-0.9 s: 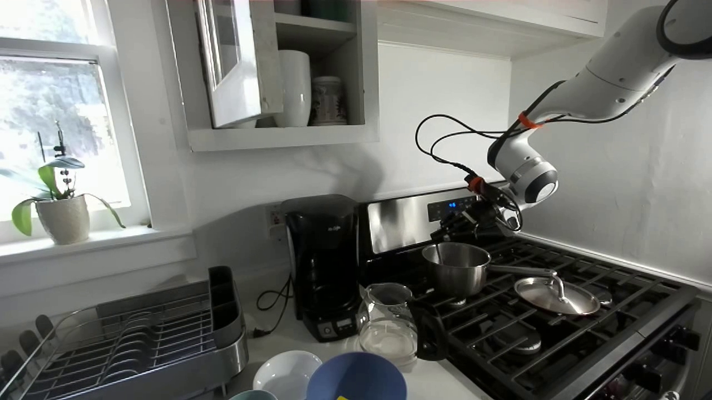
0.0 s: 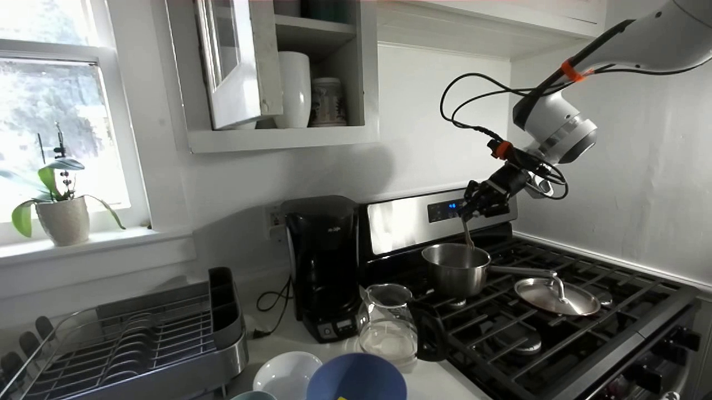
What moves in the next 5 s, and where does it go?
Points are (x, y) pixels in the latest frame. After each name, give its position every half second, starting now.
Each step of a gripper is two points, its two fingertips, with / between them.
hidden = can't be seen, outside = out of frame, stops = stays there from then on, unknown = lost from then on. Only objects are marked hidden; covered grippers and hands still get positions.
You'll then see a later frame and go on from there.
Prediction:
wooden fork: (468, 236) (465, 235) (462, 235) (460, 233) (440, 229) (412, 243) (396, 296) (387, 314) (378, 333) (370, 347) (361, 360)
gripper: (465, 221)/(461, 217) (471, 220)/(465, 215) (477, 238)/(469, 234) (479, 239)/(472, 234) (459, 238)/(451, 235) (444, 257)/(436, 255) (445, 323)/(439, 326) (431, 359)/(425, 365) (427, 359)/(421, 365) (418, 366)/(414, 372) (402, 382)/(397, 389)

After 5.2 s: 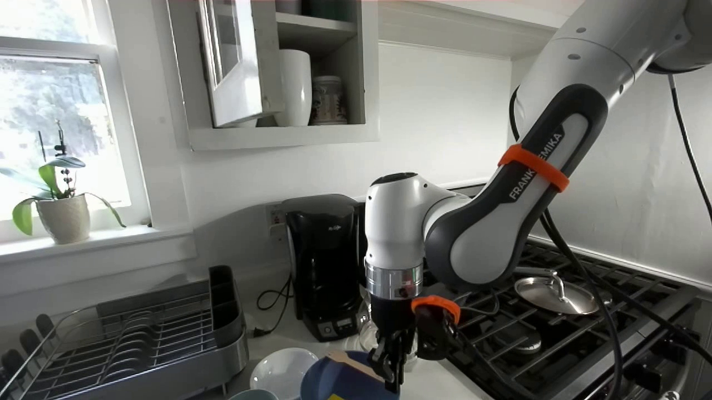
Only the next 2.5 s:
gripper: (395, 381)/(391, 388) (394, 379)/(390, 385) (399, 373)/(394, 379) (402, 370)/(395, 380) (404, 356)/(385, 381) (465, 327)/(440, 358)

